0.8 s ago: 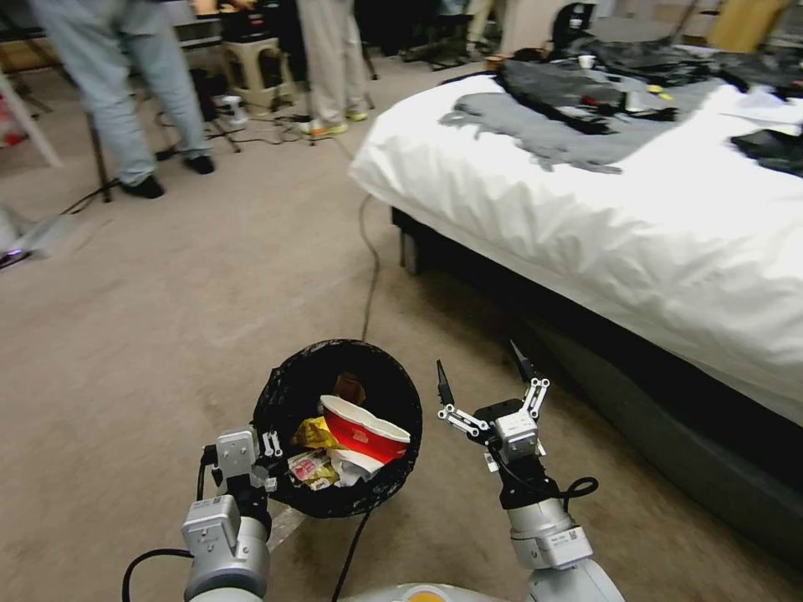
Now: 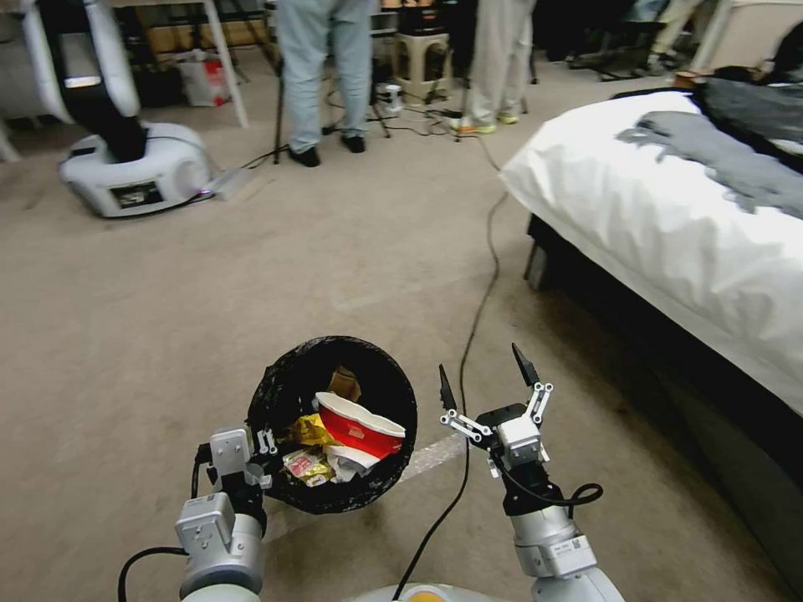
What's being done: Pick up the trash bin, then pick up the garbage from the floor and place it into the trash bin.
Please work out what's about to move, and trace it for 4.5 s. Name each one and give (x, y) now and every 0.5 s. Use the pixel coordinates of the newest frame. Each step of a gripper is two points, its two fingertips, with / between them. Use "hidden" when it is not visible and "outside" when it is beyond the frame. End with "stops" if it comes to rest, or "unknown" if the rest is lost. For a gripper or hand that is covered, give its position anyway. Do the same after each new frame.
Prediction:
trash bin with black liner: (333, 424) (325, 424) (296, 429) (279, 448) (277, 444) (278, 433) stops
robot's left gripper: (257, 408)/(258, 408) (252, 410)/(253, 410) (224, 432)/(224, 431) (218, 462)/(218, 462) (221, 459)/(223, 458) (214, 444)/(247, 426) (194, 436)/(250, 405) (185, 420)/(253, 400) (213, 439)/(286, 434) (212, 440)/(285, 433)
robot's right gripper: (511, 348)/(442, 369) (506, 352)/(437, 374) (513, 352)/(444, 374) (509, 357)/(440, 379) (504, 365)/(435, 390) (496, 369)/(428, 396) (484, 373)/(417, 403) (497, 365)/(428, 389) (508, 356)/(439, 375) (507, 356)/(438, 375)

